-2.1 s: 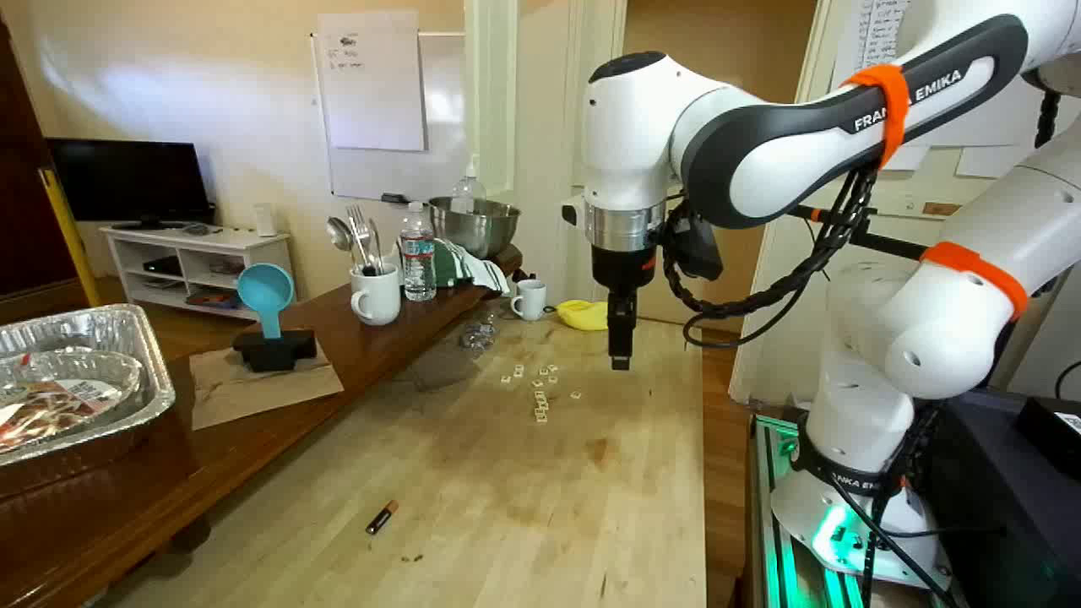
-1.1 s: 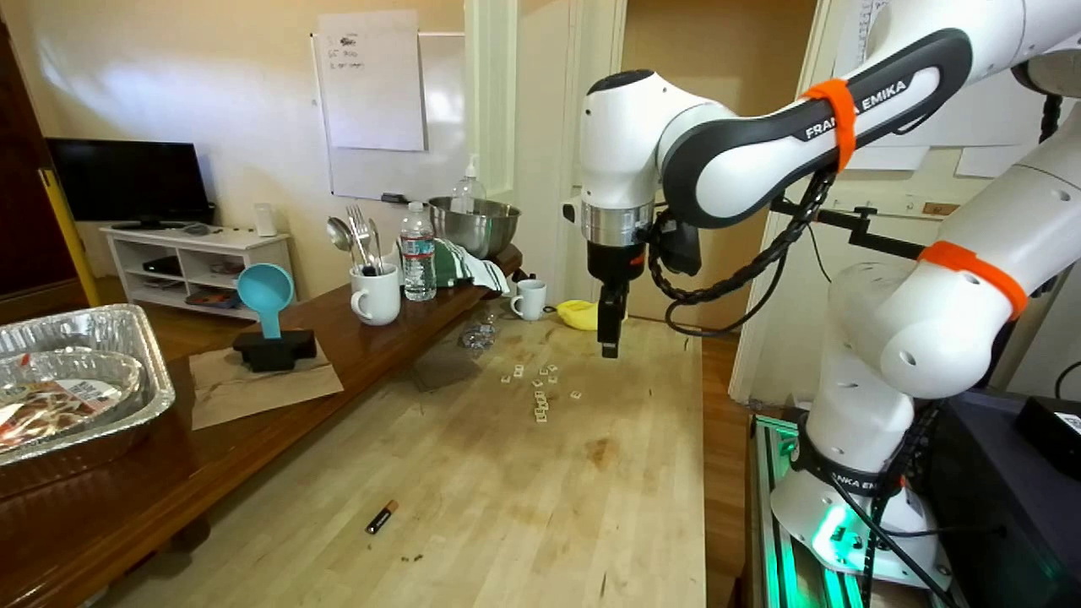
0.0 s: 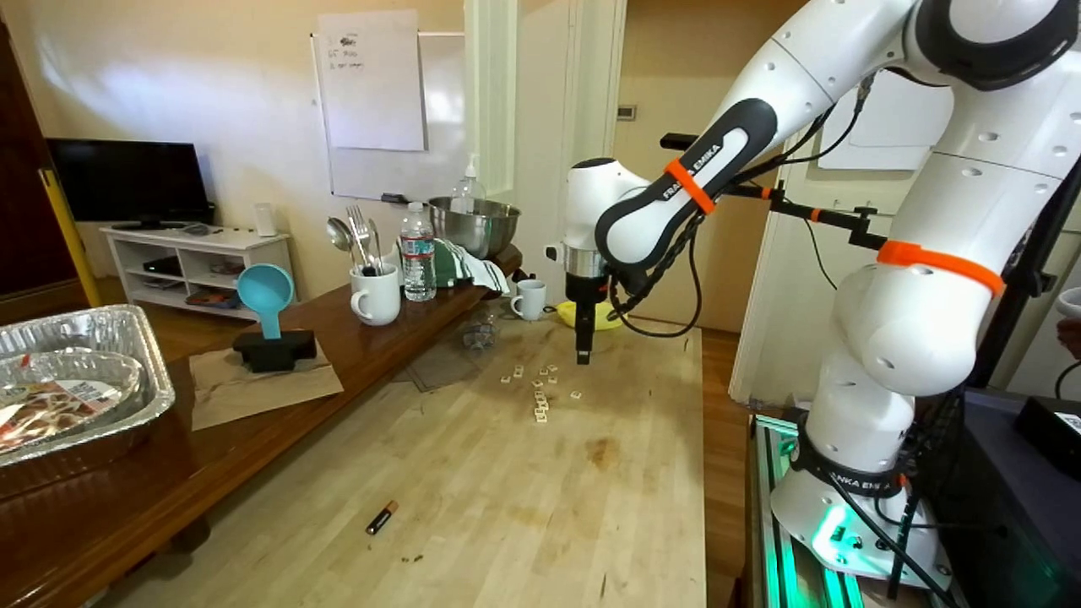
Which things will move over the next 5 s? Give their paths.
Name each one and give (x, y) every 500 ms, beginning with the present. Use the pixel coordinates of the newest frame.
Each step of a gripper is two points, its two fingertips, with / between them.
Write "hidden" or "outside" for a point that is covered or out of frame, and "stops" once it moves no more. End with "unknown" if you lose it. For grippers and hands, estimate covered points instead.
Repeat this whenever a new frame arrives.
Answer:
small cream letter tile: (552, 378) (552, 378) (552, 378) (552, 378) (552, 378) (552, 378) (551, 380) (549, 384) (553, 388) (561, 394) (562, 399)
gripper: (584, 337)/(584, 362) (579, 347)/(577, 372) (578, 349)/(575, 373) (569, 345)/(563, 369) (563, 359)/(560, 370) (558, 374)/(558, 374) (554, 377)/(554, 377) (550, 379)/(550, 379) (555, 382)/(555, 382) (563, 388)/(563, 388) (564, 393)/(564, 393)

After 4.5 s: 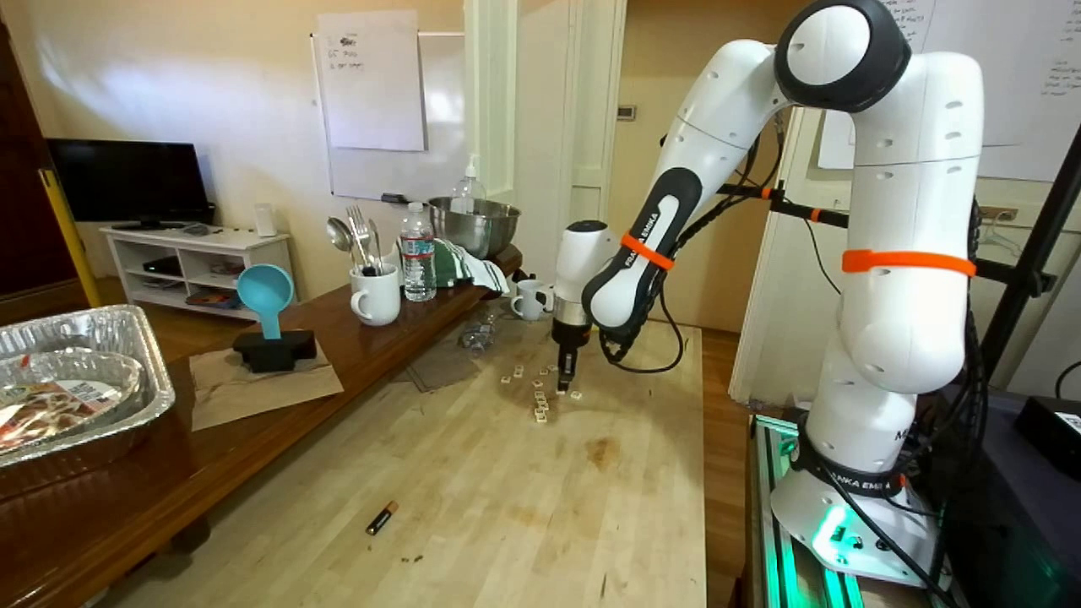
small cream letter tile: (561, 393) (562, 399) (564, 405) (564, 414) (563, 419) (560, 421) (554, 423) (548, 423) (540, 422) (531, 421) (515, 421)
small cream letter tile: (542, 417) (542, 417) (542, 417) (542, 417) (542, 417) (542, 417) (541, 417) (536, 417) (529, 417) (520, 417) (505, 416)
gripper: (562, 388)/(562, 388) (564, 392)/(564, 393) (565, 399)/(565, 399) (566, 407)/(566, 408) (565, 414)/(565, 414) (562, 416)/(562, 417) (557, 418)/(557, 419) (551, 418)/(551, 418) (542, 417)/(542, 417) (534, 416)/(534, 417) (515, 415)/(515, 415)

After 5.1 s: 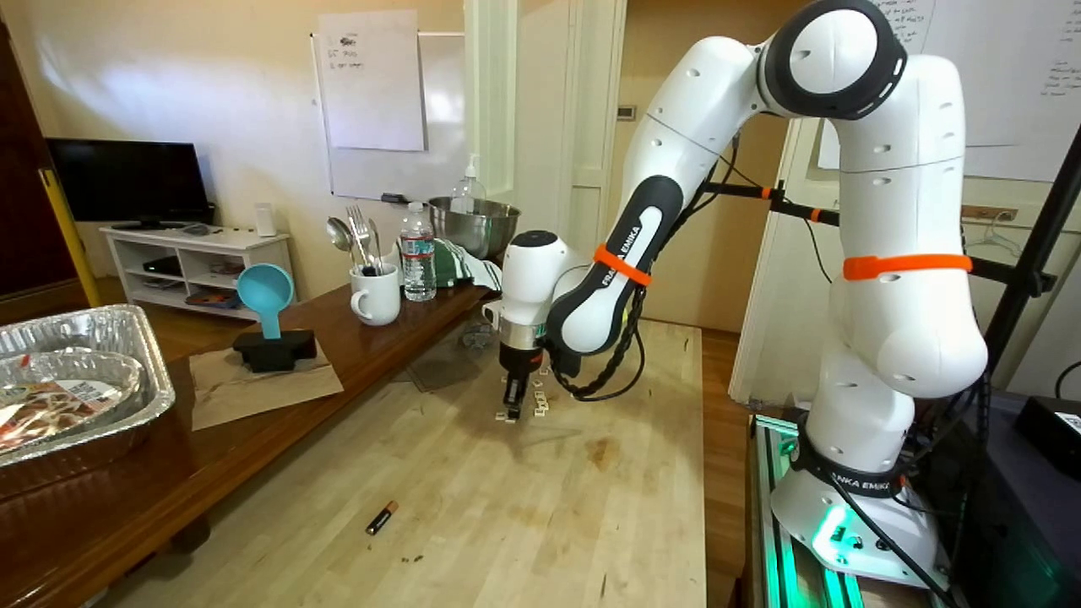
small cream letter tile: (510, 421) (517, 422) (524, 422) (530, 422) (534, 421) (538, 419) (539, 419) (543, 419) stops
gripper: (514, 415)/(514, 415) (516, 415)/(516, 415) (527, 417)/(527, 417) (533, 416)/(533, 417) (537, 416)/(537, 416) (541, 415)/(541, 415) (542, 415)/(542, 415) (545, 414)/(545, 415) stops

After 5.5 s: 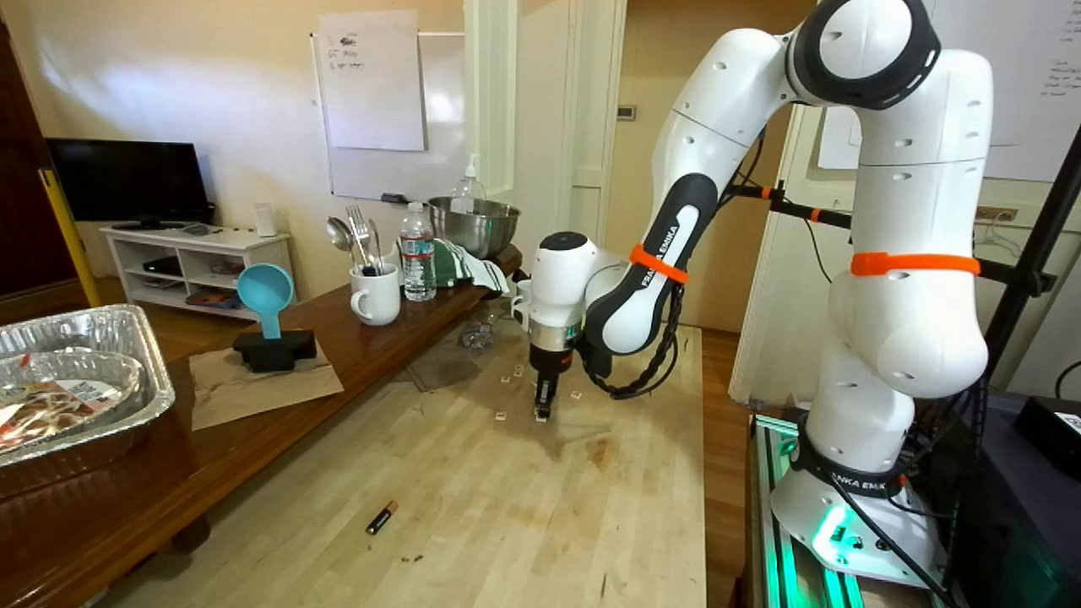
gripper: (544, 414)/(544, 414) (541, 414)/(541, 414) (541, 414)/(541, 414) (541, 408)/(540, 408) (539, 397)/(539, 397) (545, 388)/(545, 389) (542, 394)/(542, 395) (537, 395)/(537, 395) (530, 389)/(530, 390) (525, 381)/(525, 381) (530, 368)/(529, 368)

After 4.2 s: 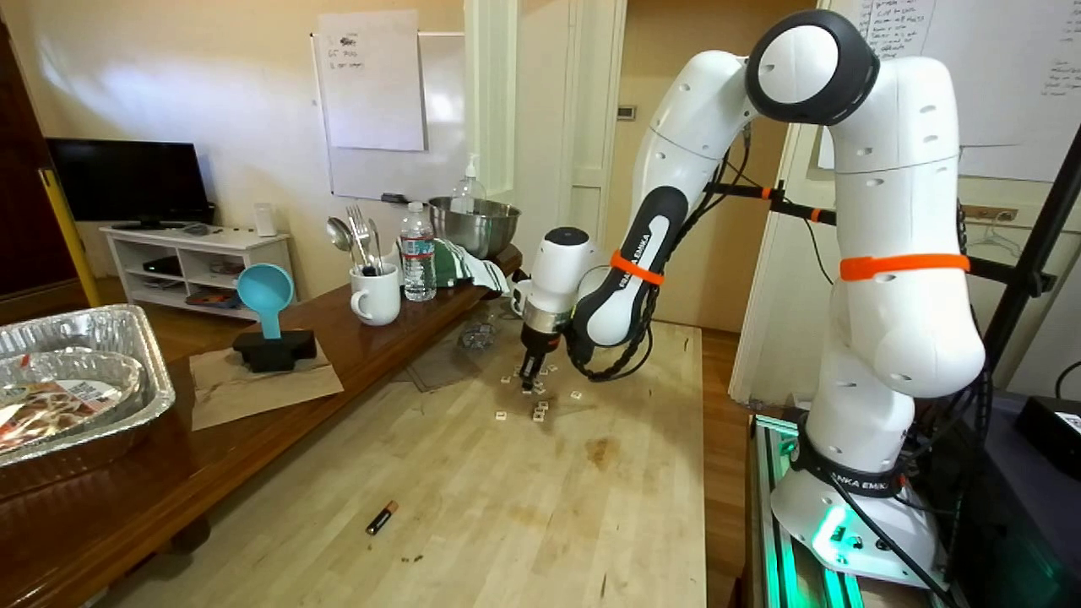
small cream letter tile: (519, 368) (519, 368) (519, 368) (518, 368) (515, 368) (511, 369) (501, 374) (493, 382) (489, 390) (506, 396) (527, 399)
gripper: (527, 386)/(527, 387) (527, 378)/(526, 379) (531, 365)/(531, 365) (525, 361)/(525, 361) (516, 363)/(516, 363) (509, 363)/(509, 363) (498, 369)/(498, 369) (489, 375)/(489, 375) (483, 383)/(483, 383) (500, 389)/(500, 390) (525, 393)/(525, 393)

